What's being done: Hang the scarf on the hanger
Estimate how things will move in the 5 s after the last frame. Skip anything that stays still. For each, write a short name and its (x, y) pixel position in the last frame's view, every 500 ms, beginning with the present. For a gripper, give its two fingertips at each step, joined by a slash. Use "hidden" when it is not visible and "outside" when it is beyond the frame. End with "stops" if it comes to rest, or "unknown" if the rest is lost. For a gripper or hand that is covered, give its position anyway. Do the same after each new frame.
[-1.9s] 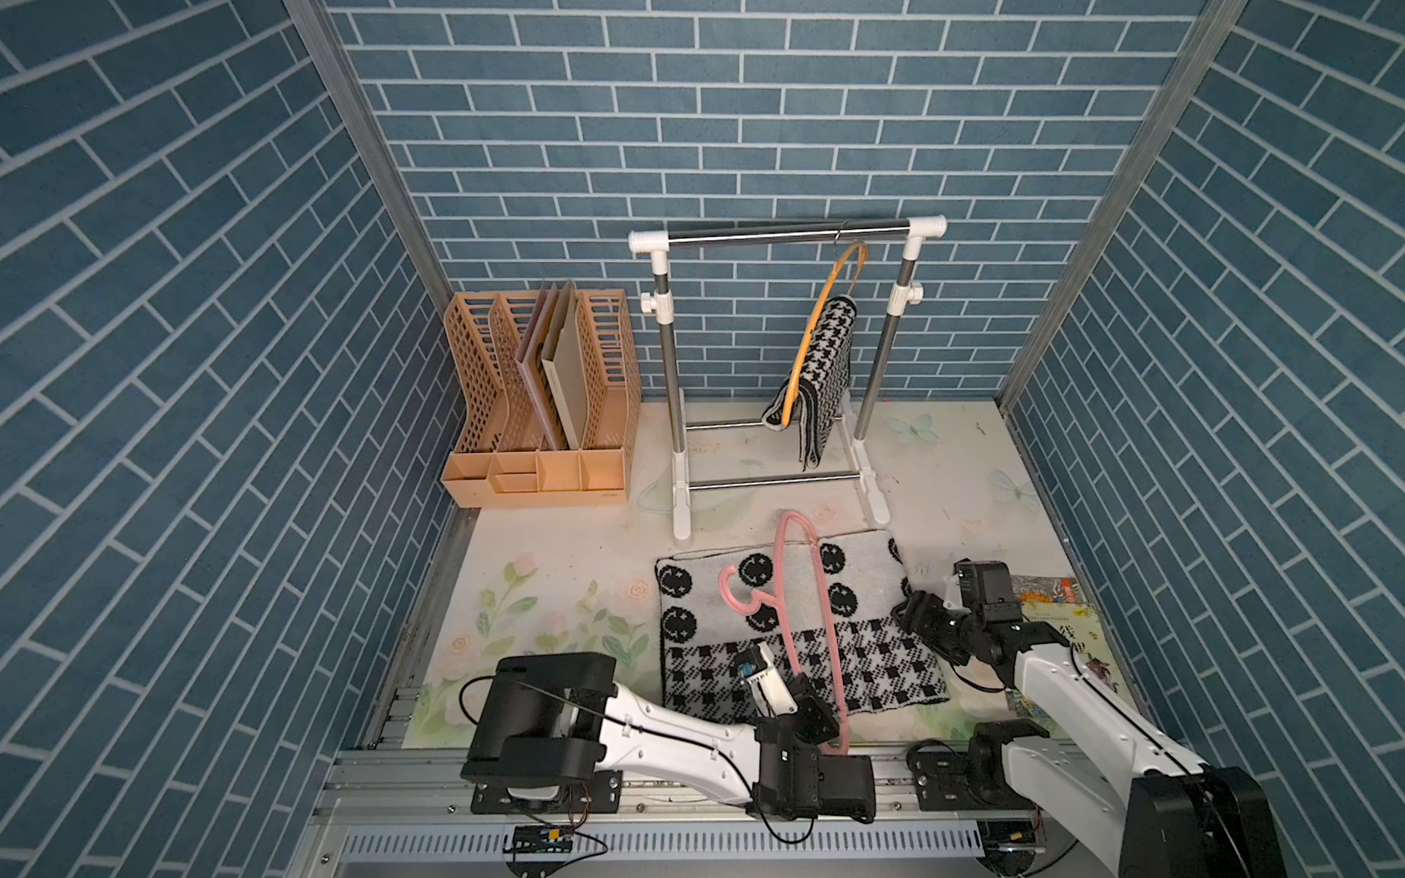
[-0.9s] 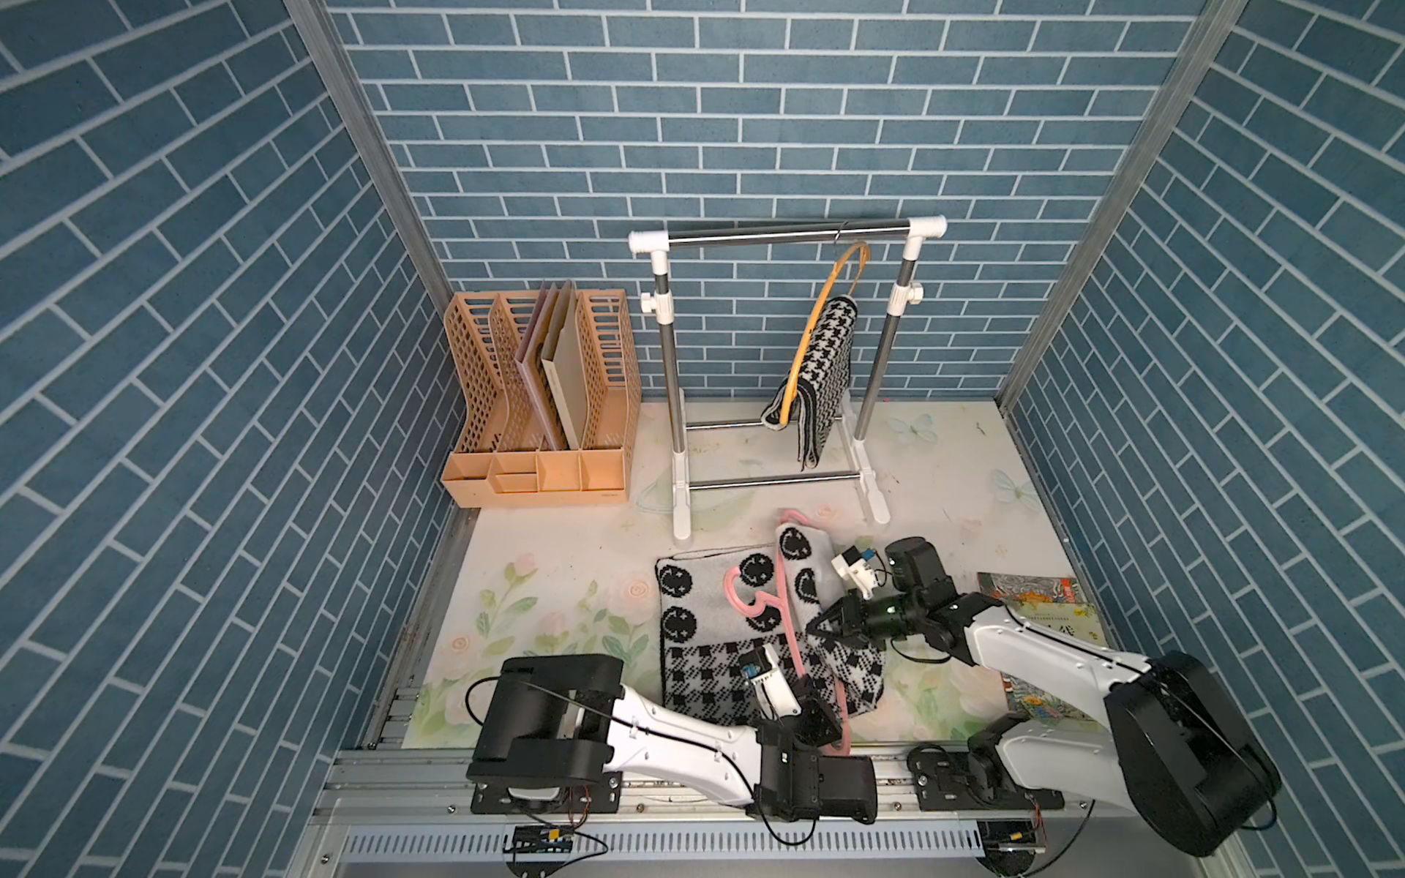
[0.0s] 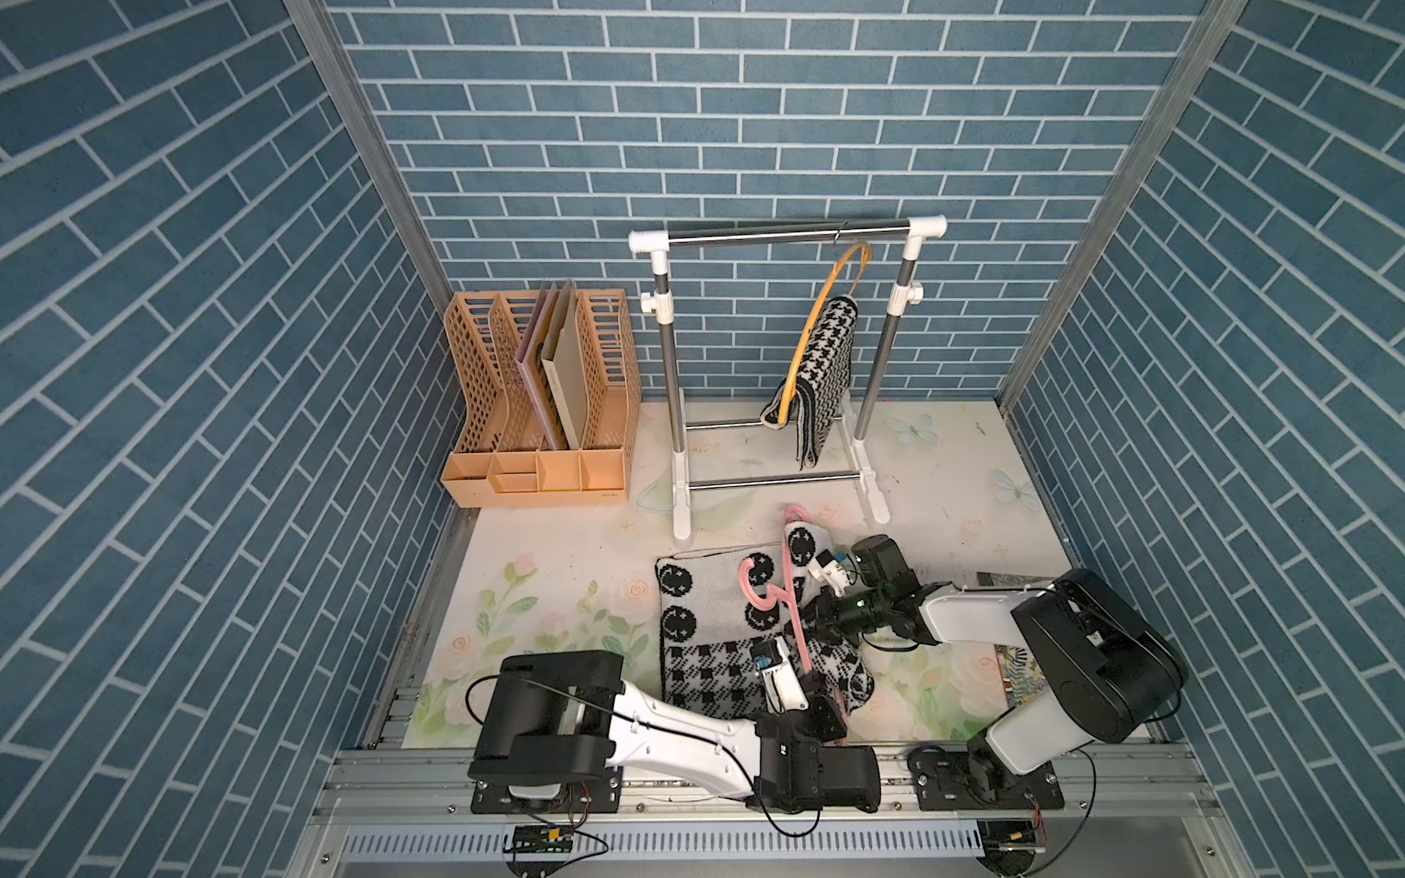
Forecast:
robot's right gripper: (785, 631)/(786, 632) (772, 609)/(782, 617) (791, 597)/(812, 609) (808, 603)/(827, 618) (810, 616)/(814, 621) (788, 623)/(797, 633) (810, 591)/(830, 606) (834, 575)/(850, 590) (843, 643)/(844, 644) (814, 668)/(814, 668) (804, 680)/(808, 680)

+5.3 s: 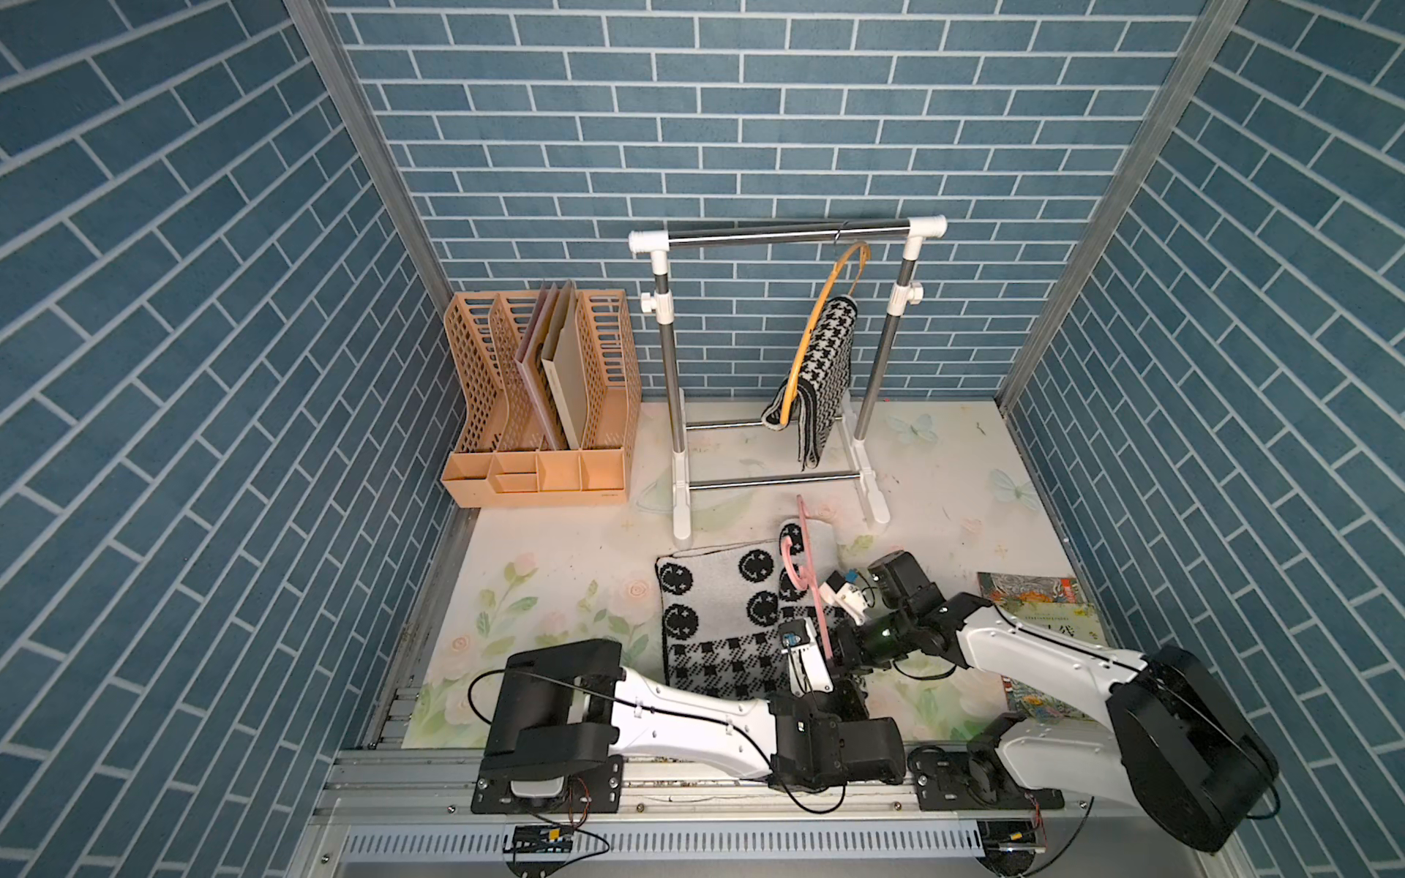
pink plastic hanger: (814, 606) (817, 606) (821, 606) (830, 605) (840, 604) (847, 604) stops
robot's left gripper: (831, 665)/(837, 663) (834, 666)/(839, 665) (836, 667)/(842, 666) (847, 658)/(853, 658) (853, 661)/(859, 660) (856, 660)/(862, 660) (830, 659)/(897, 669) (779, 616)/(823, 612) (792, 608)/(826, 606) (807, 609)/(838, 609) (818, 610)/(843, 609)
robot's right gripper: (812, 665)/(813, 665) (837, 582)/(838, 583) (818, 562)/(819, 563) (828, 539)/(841, 553) (837, 569)/(856, 581) (829, 597)/(842, 602) (829, 603)/(834, 606) (834, 595)/(837, 598) stops

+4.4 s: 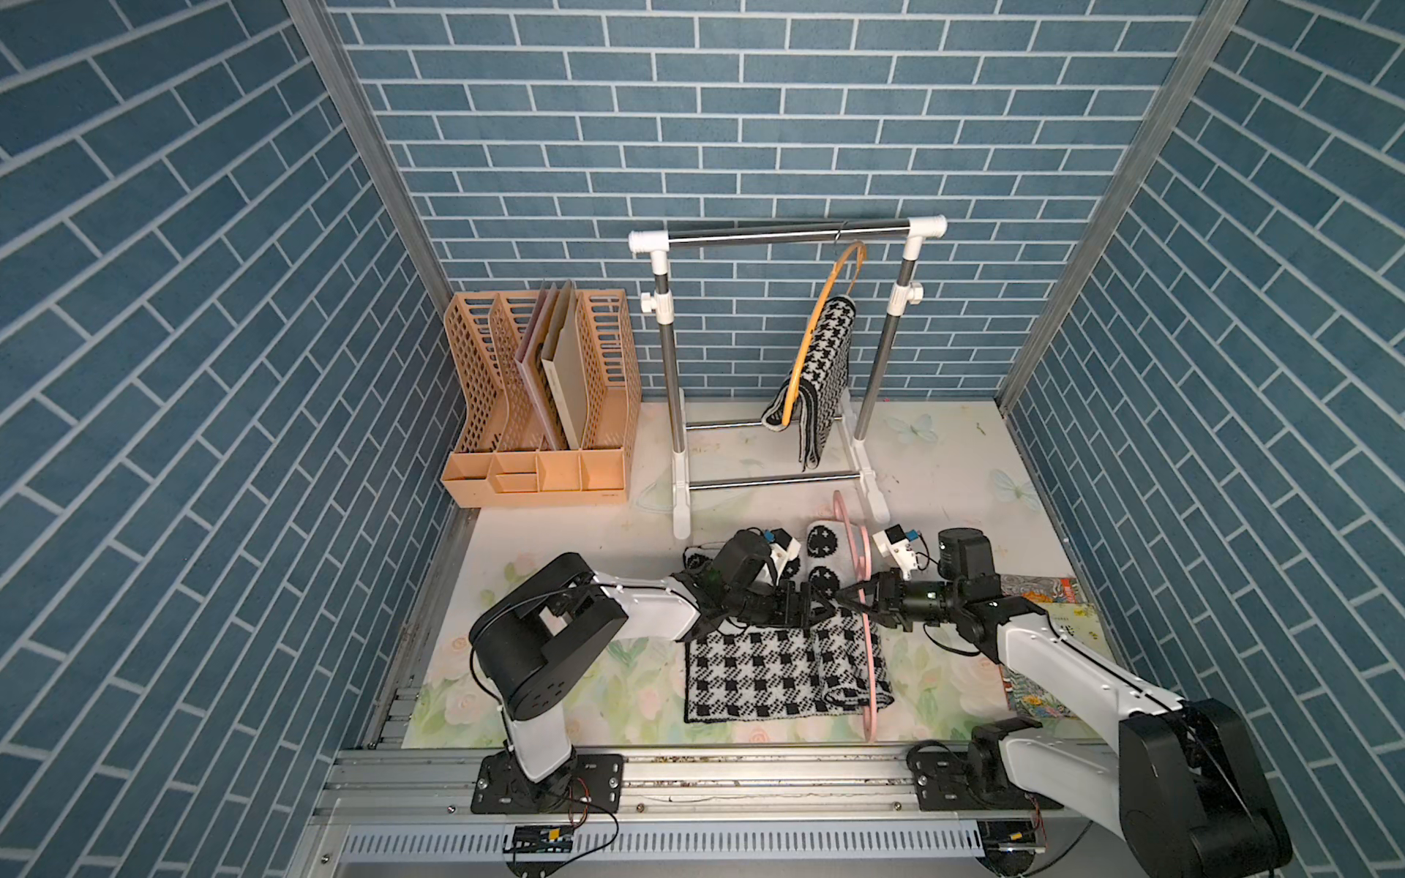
black and white smiley and houndstooth scarf: (782, 628) (781, 626) (780, 625) (779, 623) (760, 619) (746, 623) stops
pink plastic hanger: (856, 608) (855, 607) (855, 607) (854, 606) (819, 606) (797, 610) (793, 612) (800, 615) (815, 617) stops
robot's left gripper: (801, 612)/(834, 612) (813, 613)/(842, 612) (830, 612)/(832, 612) (815, 596)/(817, 595) (742, 593)/(745, 592) (704, 610)/(707, 610) (685, 621)/(688, 621) stops
robot's right gripper: (837, 596)/(840, 599) (838, 596)/(841, 600) (837, 597)/(840, 600) (830, 585)/(832, 589) (795, 589)/(797, 593) (773, 594)/(775, 598) (770, 600)/(773, 604) (779, 601)/(785, 609) (812, 612)/(824, 623) (836, 608)/(852, 627) (885, 584)/(890, 606)

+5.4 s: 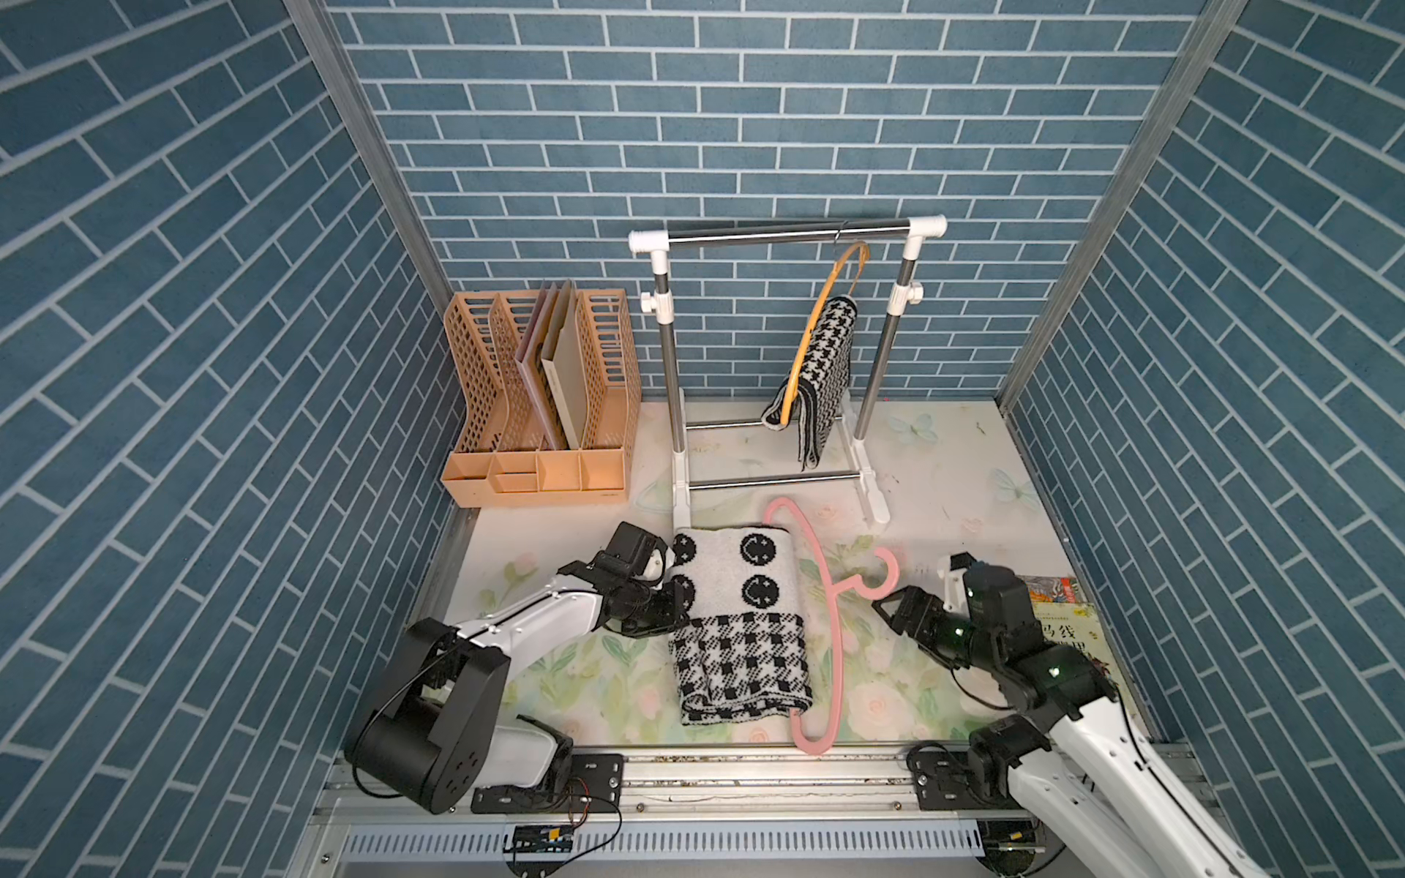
black and white smiley and houndstooth scarf: (738, 623) (738, 623) (738, 623) (738, 623) (738, 623) (743, 616) (766, 591) (766, 559) (750, 504) (736, 468) (733, 462)
pink plastic hanger: (823, 619) (830, 628) (830, 628) (829, 625) (827, 615) (824, 579) (821, 531) (796, 489) (770, 430) (756, 398) (752, 394)
robot's left gripper: (686, 623)/(689, 622) (686, 623)/(689, 622) (687, 623)/(690, 623) (687, 624)/(690, 624) (687, 625)/(691, 624) (688, 623)/(692, 622) (673, 577)/(715, 570) (688, 518)/(725, 504) (735, 423)/(755, 393) (755, 390)/(779, 365) (751, 423)/(777, 402)
robot's right gripper: (875, 603)/(906, 627) (904, 603)/(945, 621) (849, 659)/(880, 674) (825, 674)/(845, 690) (827, 663)/(833, 670) (831, 620)/(834, 622) (845, 582)/(849, 582) (833, 549)/(837, 547) (789, 461)/(794, 460) (767, 438)/(772, 438) (763, 431)/(768, 431)

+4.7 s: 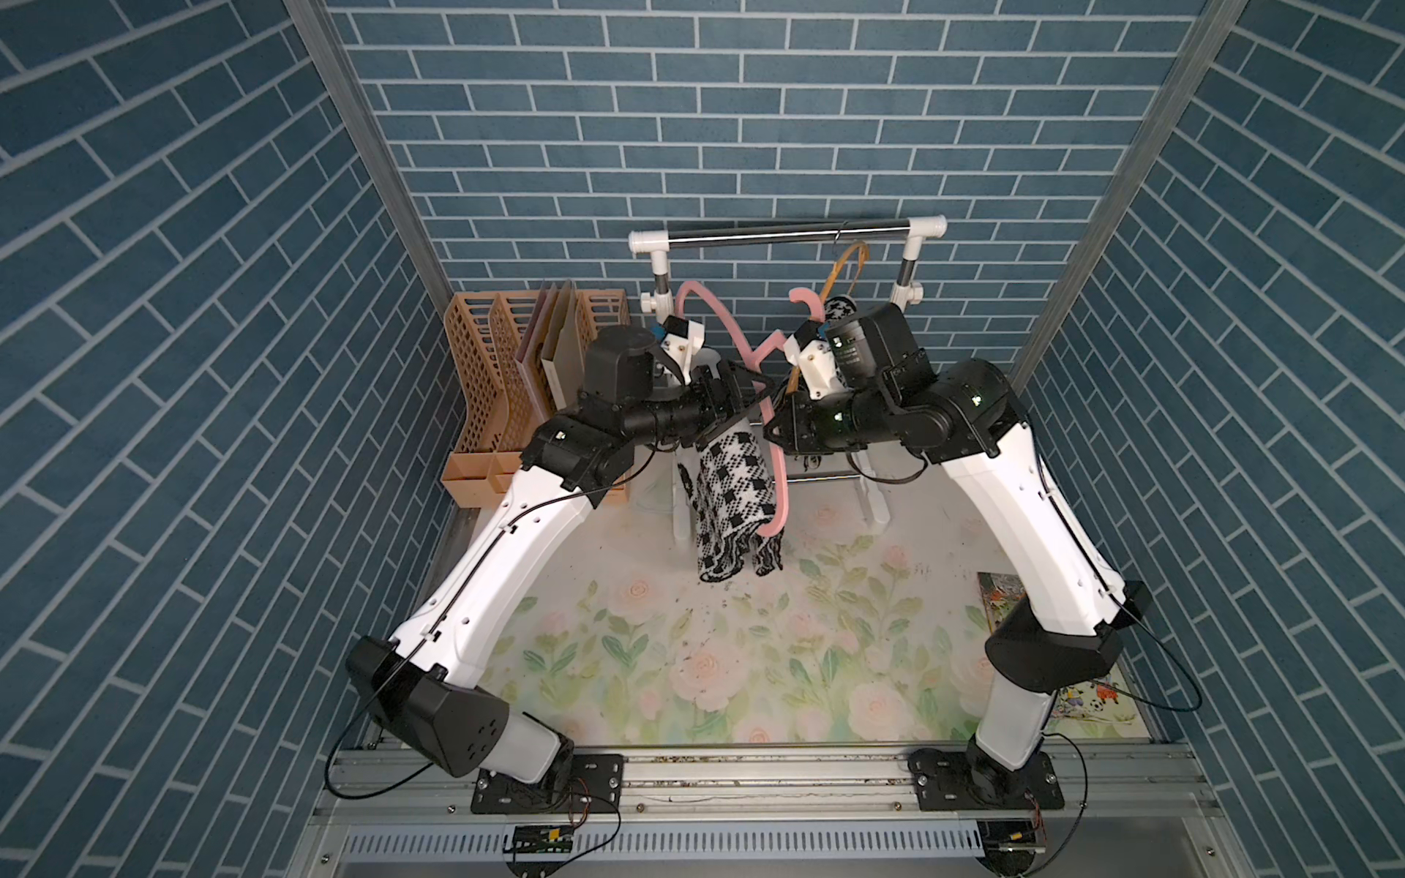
black and white smiley and houndstooth scarf: (733, 463) (733, 461) (733, 459) (744, 437) (729, 417) (751, 417) (740, 415) (733, 395) (721, 390) stops
pink plastic hanger: (753, 395) (752, 393) (751, 391) (757, 362) (740, 336) (742, 329) (729, 336) (727, 312) (717, 316) stops
robot's left gripper: (748, 407)/(775, 384) (762, 419)/(780, 405) (779, 409)/(785, 403) (782, 380)/(787, 374) (763, 330)/(764, 322) (760, 323)/(759, 314) (747, 332)/(745, 323) (745, 305)/(743, 296) (739, 325)/(735, 312) (727, 372)/(727, 322) (654, 416)/(688, 389)
robot's right gripper: (764, 433)/(770, 432) (762, 433)/(768, 433) (760, 434)/(766, 434) (769, 442)/(801, 435) (818, 472)/(841, 457) (829, 468)/(851, 452) (828, 469)/(850, 453) (826, 469)/(849, 454) (822, 468)/(845, 453) (817, 472)/(840, 456) (835, 489)/(872, 475)

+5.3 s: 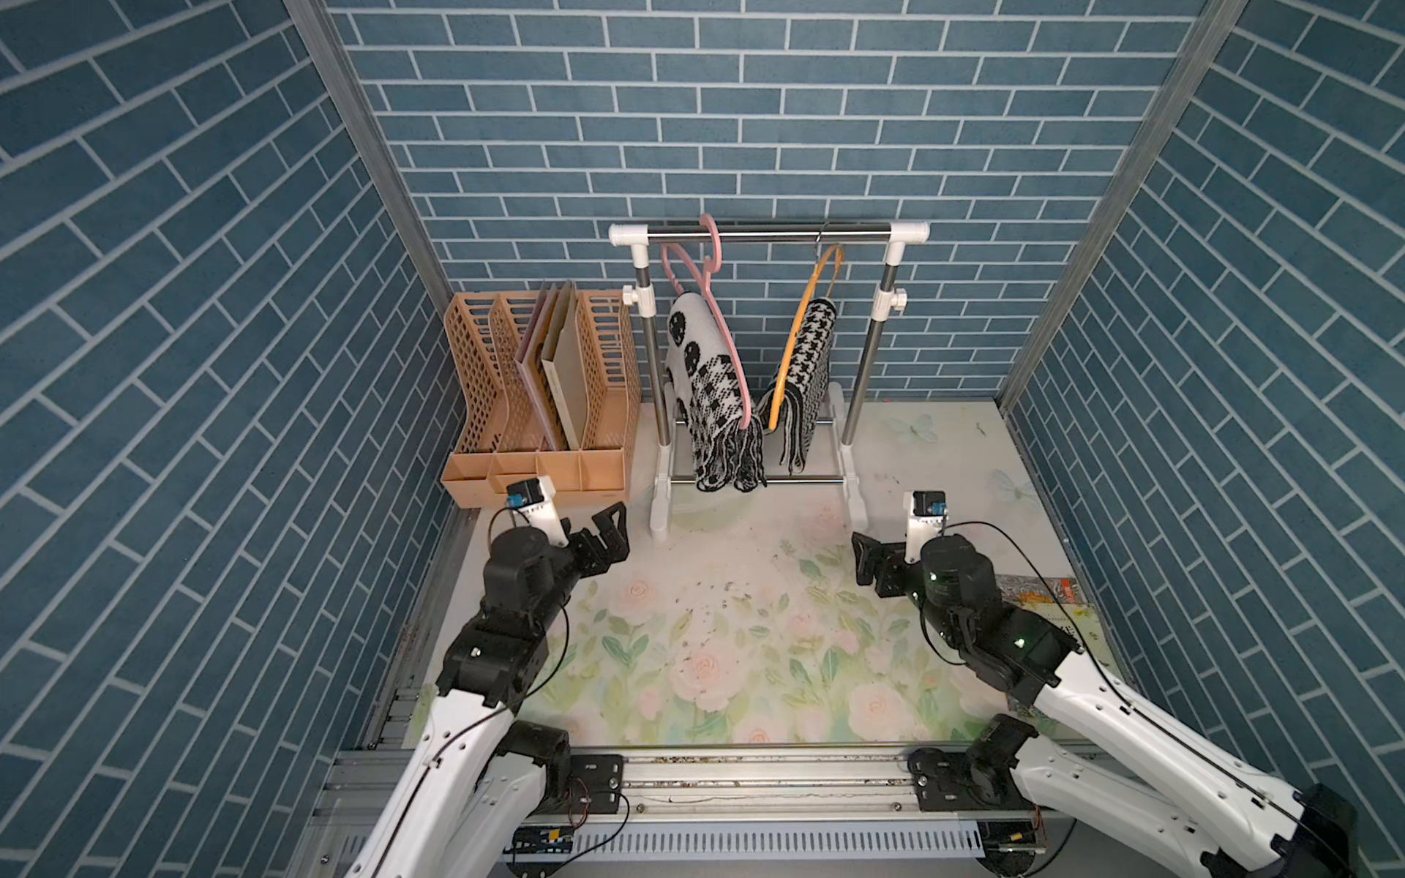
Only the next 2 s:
robot's left gripper: (571, 520)/(624, 506) (529, 555)/(589, 544) (533, 527)/(589, 517) (534, 520)/(591, 511) unknown
robot's right gripper: (855, 534)/(908, 531) (936, 539)/(998, 553) (946, 525)/(1004, 537) (937, 514)/(995, 522) unknown

